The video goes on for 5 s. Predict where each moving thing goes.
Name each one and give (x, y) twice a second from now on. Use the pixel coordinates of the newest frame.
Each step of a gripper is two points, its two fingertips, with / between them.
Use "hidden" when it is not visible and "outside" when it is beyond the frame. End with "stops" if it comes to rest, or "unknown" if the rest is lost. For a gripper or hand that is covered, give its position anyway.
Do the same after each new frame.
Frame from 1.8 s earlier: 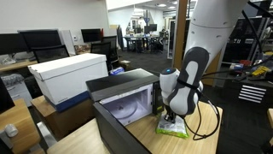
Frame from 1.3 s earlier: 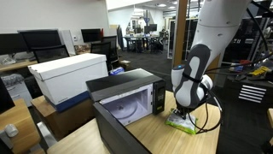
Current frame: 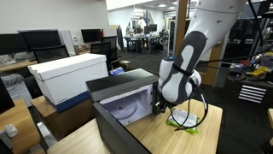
green and white packet: (183, 120) (184, 120) (187, 120) (191, 119) (195, 118) stops
gripper: (163, 112)/(163, 112) (162, 129)/(162, 129) (173, 126)/(172, 127) (179, 122)/(179, 122) (183, 119)/(183, 119) (187, 118)/(187, 118) (186, 118)/(184, 119) (183, 116)/(178, 119) (184, 115)/(175, 121) (183, 111)/(176, 120) (183, 111)/(176, 120)

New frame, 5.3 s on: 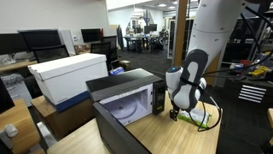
green and white packet: (195, 117) (195, 117) (195, 117) (195, 117) (197, 116) (203, 115) (205, 114) stops
gripper: (183, 111)/(176, 120) (182, 111)/(175, 120) (182, 114)/(177, 120) (179, 114)/(178, 116) (181, 117)/(181, 117) (190, 115)/(190, 116) (185, 107)/(183, 110) (174, 91)/(169, 98) (164, 84)/(158, 93) (164, 84)/(159, 93) (142, 94)/(137, 106)

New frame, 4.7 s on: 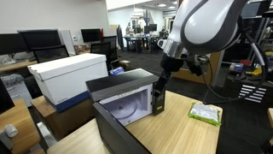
black microwave door: (118, 139) (118, 139) (118, 139) (118, 139) (118, 139) (121, 135) (127, 126) (132, 117) (129, 112) (128, 108) (128, 108)
gripper: (162, 86)/(156, 96) (132, 96)/(127, 111) (128, 112)/(130, 123) (128, 124)/(129, 127) (124, 144)/(124, 145) (124, 152)/(125, 152) (126, 123)/(127, 123) (142, 111)/(143, 111) (146, 97)/(146, 98) (146, 87)/(146, 88) (140, 87)/(139, 91)

